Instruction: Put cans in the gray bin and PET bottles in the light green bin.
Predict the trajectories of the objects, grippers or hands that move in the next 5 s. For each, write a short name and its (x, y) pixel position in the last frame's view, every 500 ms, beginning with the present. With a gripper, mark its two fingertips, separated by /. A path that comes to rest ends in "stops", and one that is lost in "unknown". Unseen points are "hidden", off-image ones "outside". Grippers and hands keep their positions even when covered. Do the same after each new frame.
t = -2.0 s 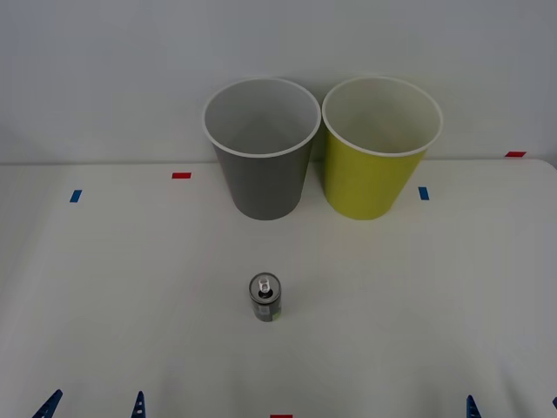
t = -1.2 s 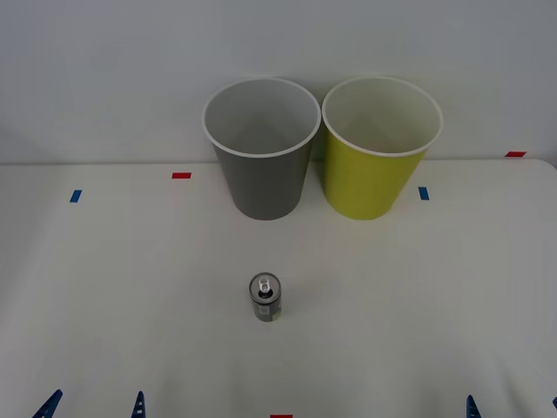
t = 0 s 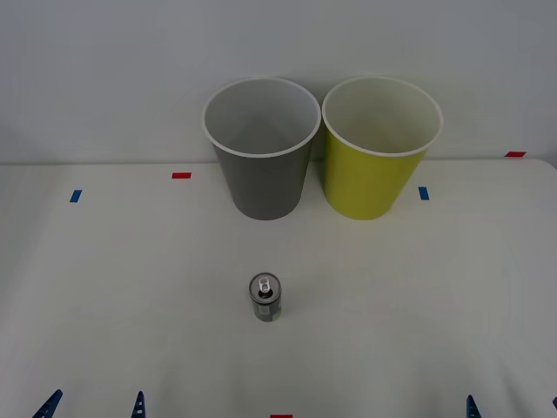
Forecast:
robot's left gripper: (137, 396)/(62, 394) (137, 396)/(62, 394) (155, 392)/(84, 380) (210, 374)/(149, 343) (244, 360)/(190, 324) (261, 353)/(213, 313) (278, 345)/(231, 304) (293, 330)/(249, 290) (304, 316)/(260, 278) (313, 310)/(269, 273) (309, 303)/(266, 268)

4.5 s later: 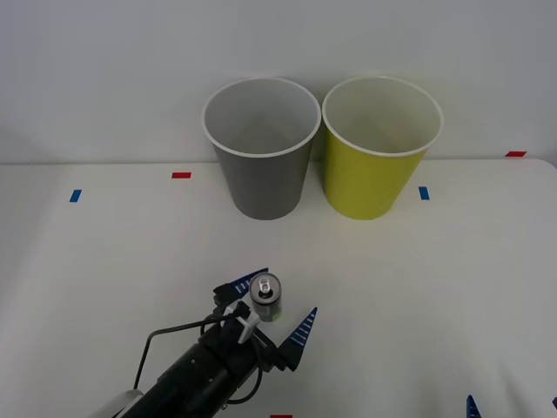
small drink can: (265, 297) (271, 297) (275, 298) (276, 294) (268, 273) (232, 239) (203, 177) (211, 112) (246, 73) (283, 67) (273, 67)
robot's left gripper: (313, 310)/(269, 273) (308, 302)/(267, 269) (291, 288)/(284, 282) (290, 285)/(289, 284) (281, 260)/(279, 259) (247, 228)/(246, 226) (218, 164)/(216, 163) (222, 92)/(219, 91) (261, 59)/(258, 58) (297, 50)/(295, 49) (285, 50)/(283, 50)

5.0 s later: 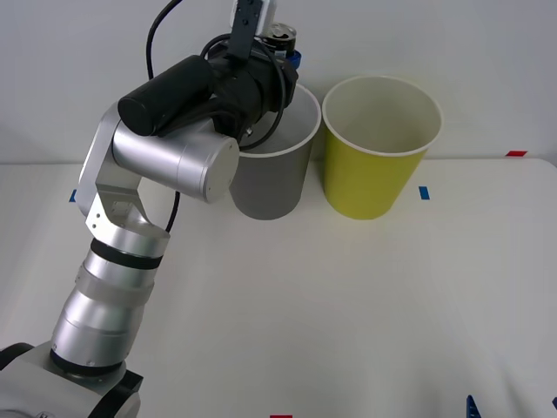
small drink can: (273, 67) (269, 107) (264, 146) (262, 164) (262, 169) stops
robot's left gripper: (285, 50)/(283, 50) (278, 51)/(276, 50) (287, 55)/(250, 44) (272, 83)/(210, 62) (234, 173)/(170, 147) (216, 226)/(154, 203) (205, 246)/(143, 228) (188, 307)/(126, 288) (172, 347)/(108, 330) (150, 389)/(80, 378) (144, 403)/(71, 398)

